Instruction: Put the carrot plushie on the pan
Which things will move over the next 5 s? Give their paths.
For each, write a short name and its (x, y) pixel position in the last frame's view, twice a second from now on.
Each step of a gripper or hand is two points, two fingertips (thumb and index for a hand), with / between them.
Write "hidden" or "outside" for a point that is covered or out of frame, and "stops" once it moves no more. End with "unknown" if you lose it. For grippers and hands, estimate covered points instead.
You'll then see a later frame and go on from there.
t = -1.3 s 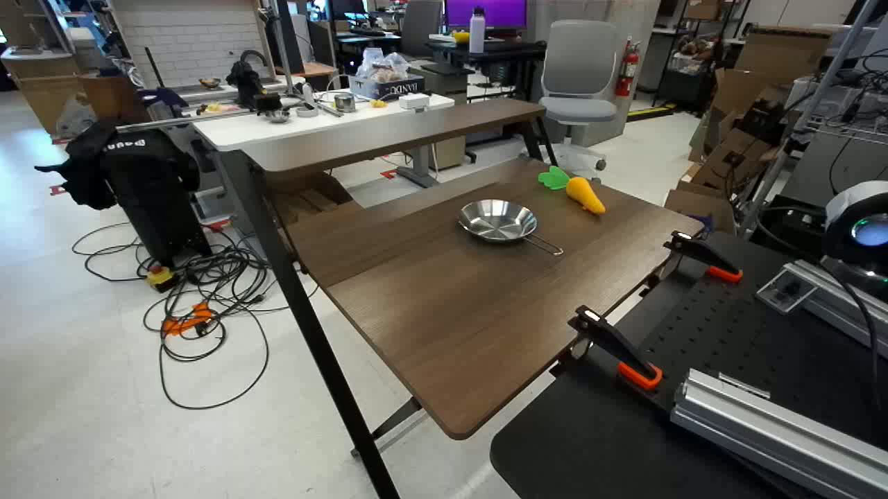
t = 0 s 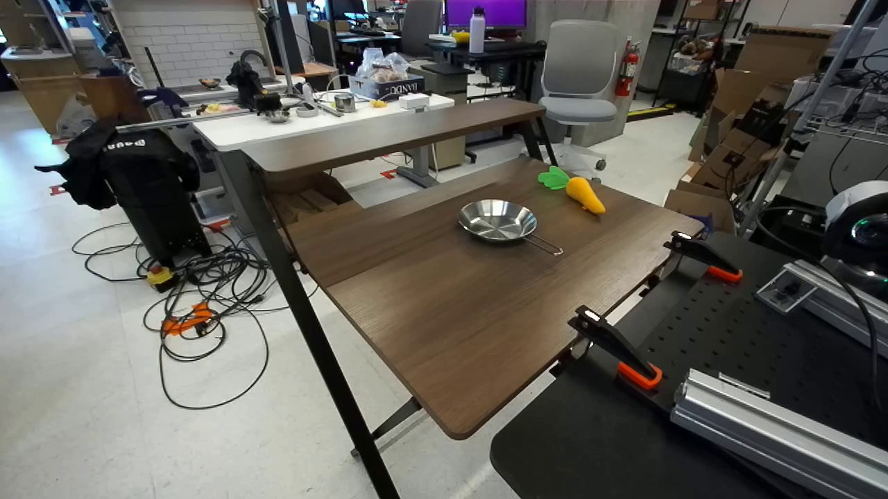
human operator's hand: outside outside outside (863, 108)/(866, 128) (841, 114)/(843, 134) (815, 127)/(815, 147) (796, 137)/(796, 156) (779, 148)/(781, 165) (788, 142)/(789, 158) (803, 132)/(802, 149) (819, 122)/(816, 139)
gripper: outside (736, 6)/(698, 11) (721, 56)/(680, 65) (714, 91)/(671, 102) (684, 121)/(644, 133) (643, 144)/(606, 157) (625, 162)/(589, 176) (615, 171)/(581, 186) (608, 184)/(575, 198) (591, 193)/(575, 200) (580, 190)/(575, 192)

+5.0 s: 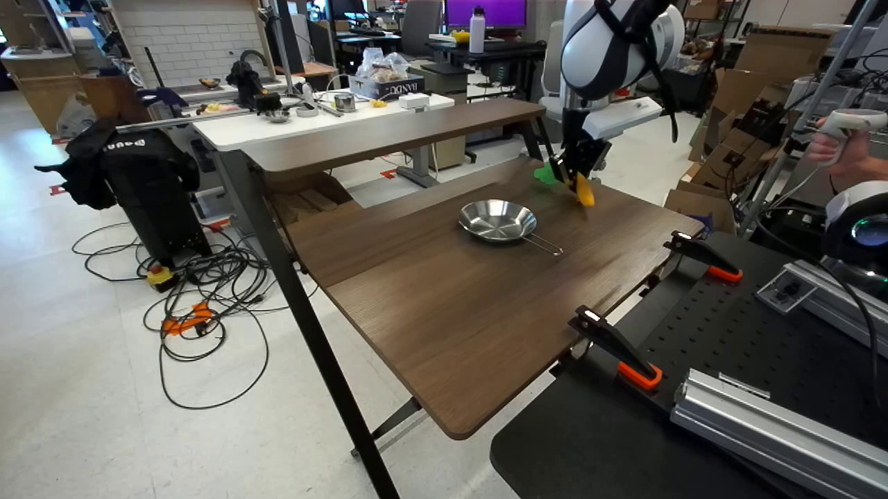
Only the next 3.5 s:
orange carrot plushie with green leaves: (569, 183) (546, 160) (523, 165) (517, 184) (513, 204) (510, 215) stops
human operator's hand: (819, 122)/(816, 139) (841, 109)/(834, 127) (840, 118)/(838, 137) (824, 125)/(826, 146) (807, 132)/(812, 154) (811, 125)/(818, 147) outside outside
gripper: (580, 190)/(575, 192) (557, 169)/(552, 171) (533, 174)/(527, 176) (527, 188)/(522, 191) (527, 198)/(520, 202) (538, 194)/(512, 208) (541, 181)/(508, 198) (559, 150)/(525, 167)

